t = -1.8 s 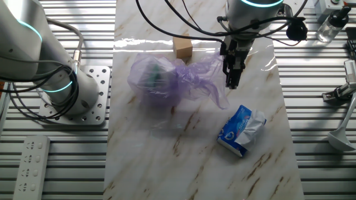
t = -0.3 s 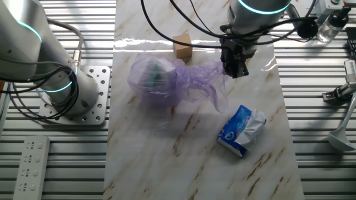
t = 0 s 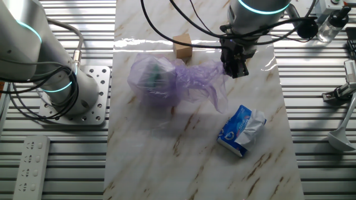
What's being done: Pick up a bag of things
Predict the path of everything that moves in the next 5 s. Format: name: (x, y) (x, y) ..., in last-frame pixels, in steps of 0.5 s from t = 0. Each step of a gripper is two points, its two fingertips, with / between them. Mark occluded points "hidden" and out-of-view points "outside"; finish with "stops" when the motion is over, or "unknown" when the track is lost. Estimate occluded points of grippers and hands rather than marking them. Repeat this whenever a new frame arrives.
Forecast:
gripper: (226, 73)/(226, 73) (226, 73)/(226, 73) (226, 72)/(227, 74) (224, 67)/(230, 78) (227, 63)/(239, 81) (234, 59)/(247, 81) (233, 55)/(243, 80) (218, 52)/(226, 83) (206, 55)/(213, 85) (200, 59)/(206, 89) (197, 66)/(202, 89)

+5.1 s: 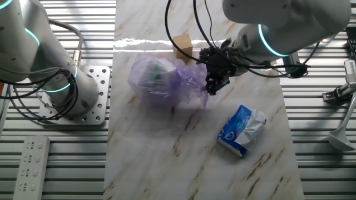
gripper: (198, 66)/(203, 89) (198, 66)/(202, 89) (197, 67)/(201, 91) (196, 67)/(200, 91) (193, 69)/(196, 93) (192, 69)/(195, 93) (194, 69)/(197, 93) (192, 64)/(195, 95) (177, 63)/(180, 93) (174, 66)/(178, 95) (174, 69)/(177, 93)

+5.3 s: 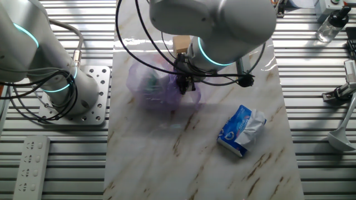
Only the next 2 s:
purple plastic bag of items: (162, 83) (165, 81) (175, 77) (187, 73) (194, 71)
gripper: (175, 74)/(177, 89) (182, 78)/(183, 82) (189, 69)/(189, 69) (192, 54)/(192, 54) (196, 38)/(196, 38)

